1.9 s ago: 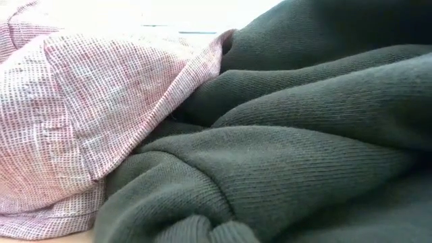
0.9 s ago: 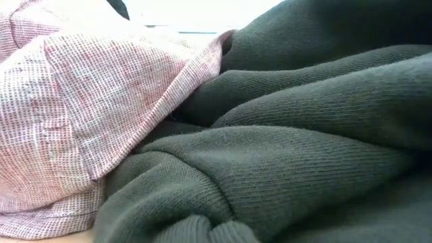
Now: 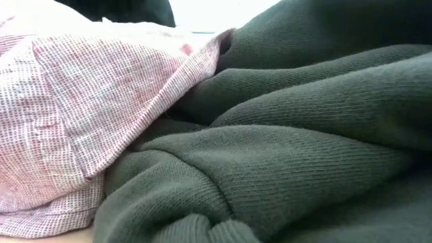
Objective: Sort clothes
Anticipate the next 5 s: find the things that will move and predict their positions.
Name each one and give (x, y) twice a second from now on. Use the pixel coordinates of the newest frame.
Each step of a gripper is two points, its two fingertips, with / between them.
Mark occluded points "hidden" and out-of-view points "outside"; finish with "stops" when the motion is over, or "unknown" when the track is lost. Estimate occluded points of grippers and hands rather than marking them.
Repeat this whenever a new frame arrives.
black garment: (121, 10) (158, 5) (180, 10) (194, 20) (202, 34) (215, 54) hidden hidden hidden hidden hidden
left gripper: outside outside outside outside outside (206, 53)/(211, 51) (200, 76)/(206, 75) (190, 86)/(202, 85) (191, 79)/(210, 76) outside outside

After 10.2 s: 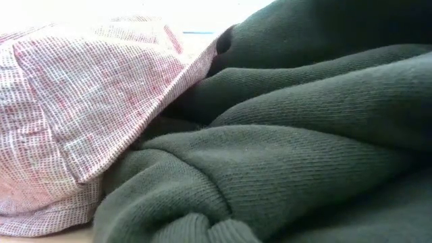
dark green sweatshirt: (297, 128) (297, 128) (297, 128) (297, 128) (297, 128) (294, 127) (291, 126) (304, 117) (298, 108) (263, 105) (254, 103)
pink checked shirt: (78, 111) (78, 111) (78, 111) (78, 111) (78, 111) (76, 108) (74, 104) (74, 100) (75, 97) stops

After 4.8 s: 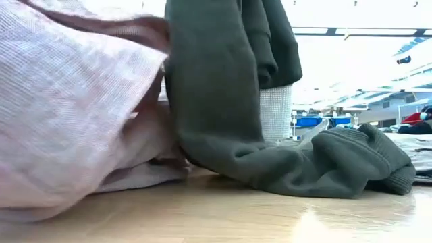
dark green sweatshirt: (253, 101) (257, 105) (243, 111) (243, 114) (242, 120) (242, 124) stops
right gripper: outside outside outside (231, 31)/(235, 32) (238, 60)/(242, 61) (242, 79)/(250, 81) outside outside outside outside (221, 27)/(243, 51)

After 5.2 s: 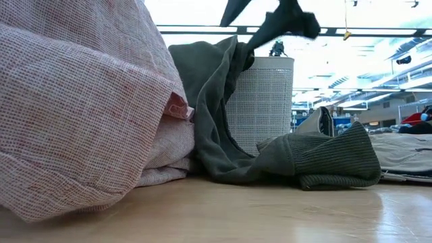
dark green sweatshirt: (242, 124) (242, 124) (242, 125) (234, 111) (219, 85) (211, 67) (212, 71) (214, 87) (217, 94) (218, 92) (219, 89)
right gripper: (221, 27)/(243, 51) (212, 59)/(228, 83) (204, 89)/(219, 105) outside outside outside outside (201, 59)/(205, 61) (205, 75)/(209, 76) (206, 75)/(210, 77) (213, 69)/(220, 72)

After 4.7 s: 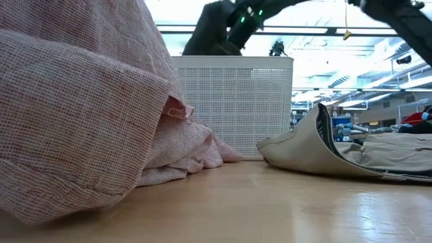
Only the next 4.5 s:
dark green sweatshirt: (219, 86) (219, 90) (219, 95) (219, 95) (219, 95) (219, 96) (220, 98) stops
right gripper: (212, 72)/(217, 74) (215, 67)/(222, 71) (217, 63)/(228, 69) (216, 57)/(233, 69) (208, 50)/(220, 62) (211, 72)/(223, 80) (213, 57)/(226, 67) (216, 42)/(228, 54) outside outside

